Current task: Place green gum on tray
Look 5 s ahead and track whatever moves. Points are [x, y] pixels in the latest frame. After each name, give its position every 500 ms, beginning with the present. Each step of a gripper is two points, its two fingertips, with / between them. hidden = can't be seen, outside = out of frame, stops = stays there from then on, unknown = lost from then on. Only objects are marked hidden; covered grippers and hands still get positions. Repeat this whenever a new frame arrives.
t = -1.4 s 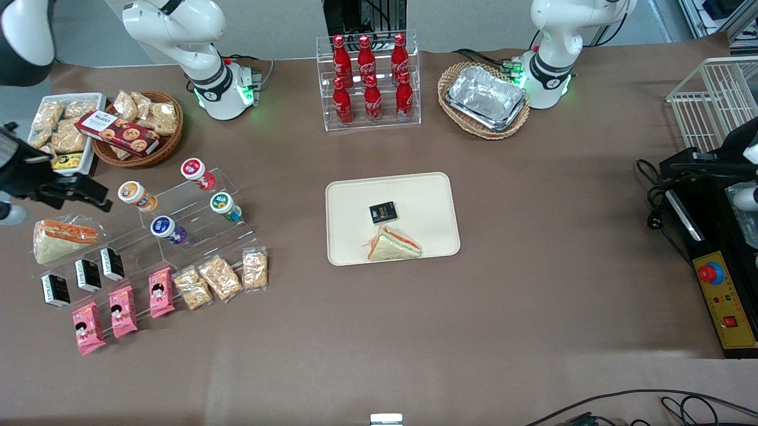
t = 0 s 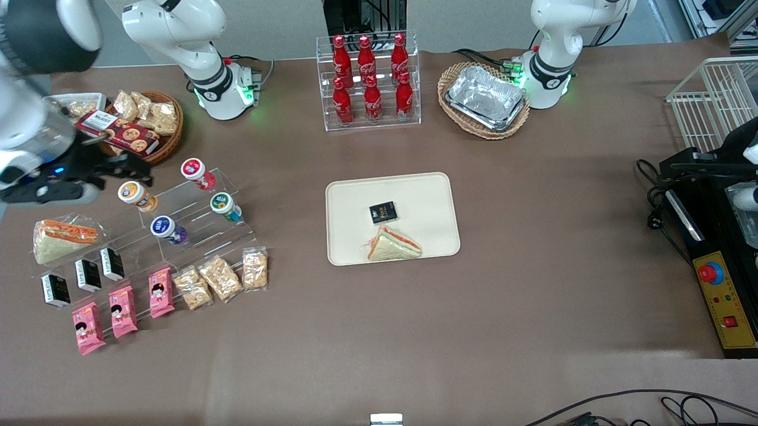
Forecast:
robot gripper: [152, 180]/[148, 166] [195, 163]/[196, 151] [214, 176]/[217, 165] [225, 201]/[229, 189] [232, 217]/[236, 205] [230, 217]/[234, 205] [241, 211]/[246, 200] [274, 198]/[277, 187] [306, 184]/[309, 174] [328, 180]/[331, 170] [337, 189]/[339, 178]

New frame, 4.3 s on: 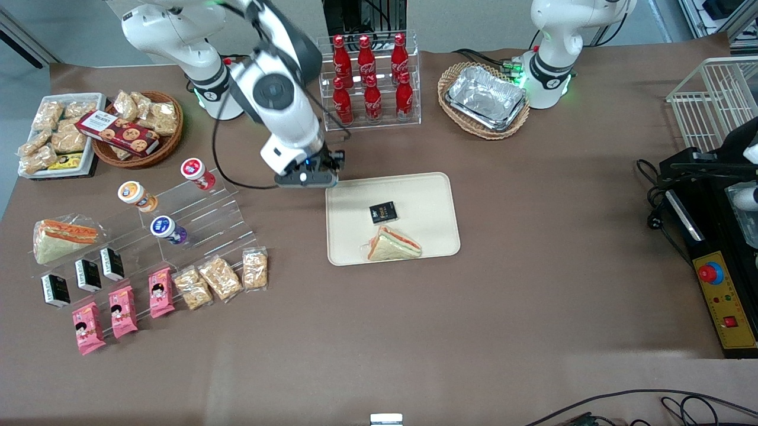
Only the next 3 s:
robot gripper: [324, 176]/[327, 167] [333, 185]/[335, 175] [342, 194]/[344, 183] [340, 203]/[341, 192] [293, 215]/[292, 203] [245, 226]/[243, 215] [216, 233]/[213, 222]

